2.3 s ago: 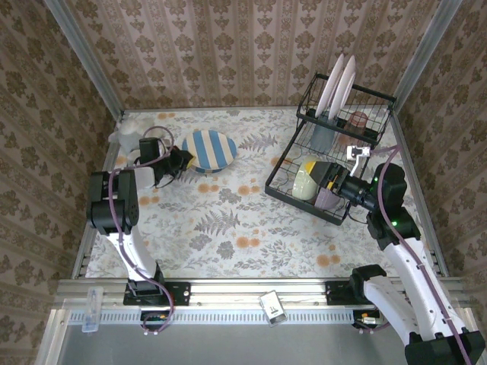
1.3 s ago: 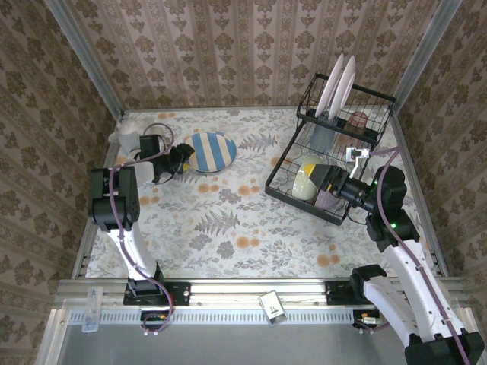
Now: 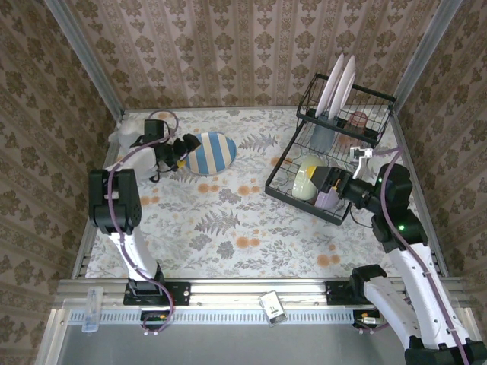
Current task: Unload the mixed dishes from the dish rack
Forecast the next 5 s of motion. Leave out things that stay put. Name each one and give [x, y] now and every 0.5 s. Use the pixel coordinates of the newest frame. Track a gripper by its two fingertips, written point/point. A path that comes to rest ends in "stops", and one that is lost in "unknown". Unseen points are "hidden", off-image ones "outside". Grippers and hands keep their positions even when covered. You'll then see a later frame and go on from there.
robot's left gripper: [186, 160]/[199, 146] [190, 143]/[210, 136] [222, 165]/[239, 172] [221, 171]/[237, 185] [221, 175]/[236, 190] stops
robot's right gripper: [309, 169]/[322, 172] [319, 142]/[340, 146] [335, 106]/[357, 113] [341, 89]/[359, 95] [339, 84]/[355, 88] [338, 81]/[352, 85] [341, 83]/[353, 87] [342, 84]/[351, 87] [343, 86]/[348, 88] [346, 86]/[349, 87] [347, 85]/[350, 86]

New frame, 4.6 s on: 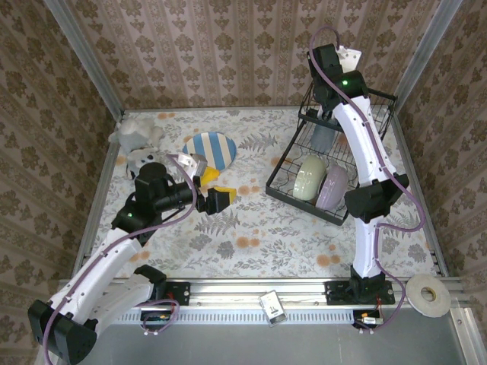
orange sunburst plate: hidden hidden hidden hidden hidden [377, 94] [378, 117] [333, 162] [290, 173] [280, 170] [275, 167]
robot's left gripper: [220, 173]/[234, 191] [220, 173]/[235, 191] [220, 173]/[235, 191] [220, 173]/[235, 190] [220, 173]/[235, 190] [221, 173]/[235, 190] [218, 171]/[234, 186] [225, 167]/[239, 178] [236, 170]/[247, 174] [242, 173]/[251, 173] [245, 173]/[252, 171]
robot's right gripper: [346, 86]/[349, 87] [348, 86]/[351, 87] [356, 83]/[359, 84] [360, 83]/[362, 84] [371, 81]/[373, 81] [392, 92]/[394, 92] [406, 124]/[408, 124] [357, 167]/[358, 167] [314, 176]/[315, 176] [304, 173]/[305, 174] [300, 170]/[300, 170]

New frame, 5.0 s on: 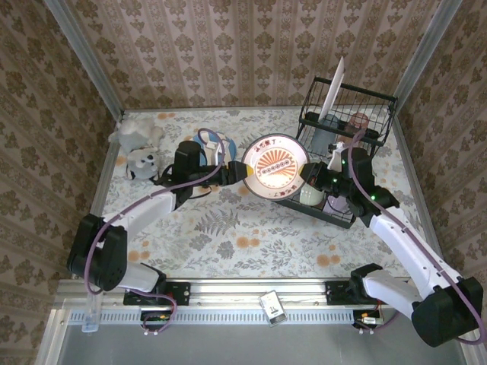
orange sunburst plate: [275, 167] [271, 166] [263, 161] [248, 150] [234, 148] [219, 147] [205, 145] [206, 147] stops
robot's left gripper: [245, 173]/[252, 171] [247, 171]/[250, 169] [244, 168]/[245, 168] [227, 158]/[227, 157] [193, 155]/[194, 154] [190, 157]/[191, 156] [189, 154]/[190, 153] [190, 155]/[191, 154] [189, 157]/[193, 152] [187, 162]/[199, 149] [175, 158]/[193, 143]
robot's right gripper: [300, 170]/[300, 171] [296, 169]/[296, 170] [291, 169]/[292, 169] [280, 161]/[295, 168] [283, 165]/[299, 167] [286, 173]/[302, 173] [287, 176]/[304, 175] [287, 179]/[305, 178] [288, 179]/[307, 178] [288, 179]/[307, 177] [292, 180]/[312, 179]

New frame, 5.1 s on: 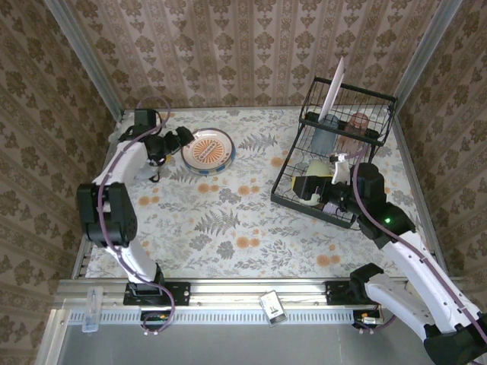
white plate with teal rim: [332, 90] [332, 90] [332, 90] [332, 90] [332, 90] [328, 90] [311, 94] [308, 95] stops
black wire dish rack: [334, 152] [334, 152] [334, 152] [334, 152] [334, 152] [329, 152] [317, 155] stops
robot's left gripper: [172, 155]/[190, 140] [176, 145]/[200, 138] [257, 171]/[275, 180] [270, 172]/[284, 180] [273, 179]/[279, 181] [272, 178]/[273, 178] [261, 185]/[262, 185] [260, 195]/[265, 195] [245, 185]/[272, 190] [202, 166]/[230, 172] [187, 168]/[213, 172]
robot's right gripper: [294, 179]/[315, 178] [308, 164]/[335, 163] [311, 158]/[338, 159] [314, 160]/[341, 161] [313, 162]/[339, 163] [313, 158]/[341, 162] [319, 139]/[349, 145] [309, 113]/[341, 120] [299, 93]/[326, 98] [294, 87]/[312, 90] [302, 89]/[314, 91]

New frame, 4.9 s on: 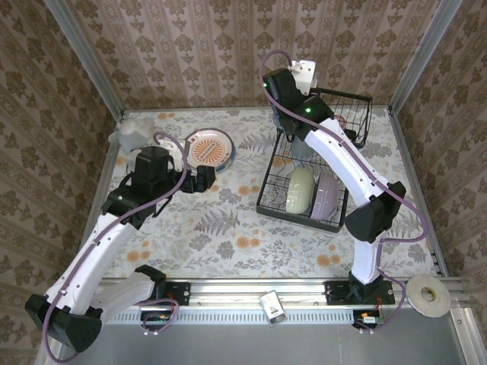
white plate with teal rim: [307, 96] hidden hidden [310, 91] [313, 88] [321, 92] [334, 108] [317, 139] [298, 161] [291, 164] [290, 165]
robot's left gripper: [184, 166]/[211, 170] [199, 169]/[220, 179] [198, 168]/[219, 179] [197, 168]/[219, 179] [197, 168]/[219, 179] [198, 168]/[220, 179] [201, 167]/[221, 173] [218, 160]/[234, 165] [237, 163]/[248, 166] [252, 166]/[262, 167] [258, 165]/[262, 165]
robot's right gripper: [300, 89]/[314, 92] [304, 90]/[312, 91] [312, 91]/[314, 91] [314, 88]/[316, 88] [321, 82]/[323, 82] [335, 87]/[337, 87] [364, 106]/[366, 107] [340, 147]/[342, 148] [323, 159]/[324, 160] [316, 162]/[317, 162] [316, 164]/[317, 164]

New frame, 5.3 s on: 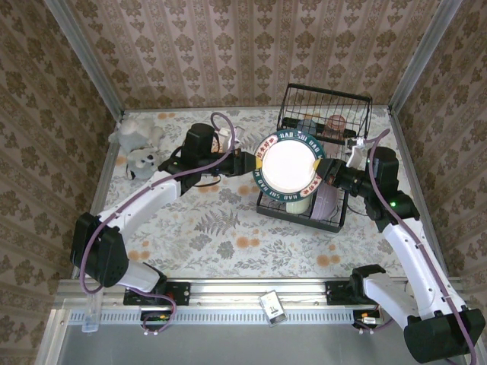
white plate with teal rim: [289, 165] [289, 164] [274, 148] [224, 134] [204, 141] [204, 147] stops
robot's left gripper: [260, 164]/[261, 164] [260, 163]/[261, 163] [247, 154]/[247, 154] [190, 137]/[190, 136] [182, 155]/[182, 155] [183, 154]/[183, 153] [185, 153]/[185, 153] [187, 154]/[187, 154] [185, 154]/[188, 149] [181, 156]/[190, 145] [175, 153]/[193, 139]
robot's right gripper: [315, 163]/[316, 164] [313, 161]/[316, 163] [306, 160]/[321, 164] [306, 166]/[321, 166] [308, 178]/[324, 174] [307, 185]/[322, 183] [306, 186]/[322, 183] [306, 186]/[322, 185] stops

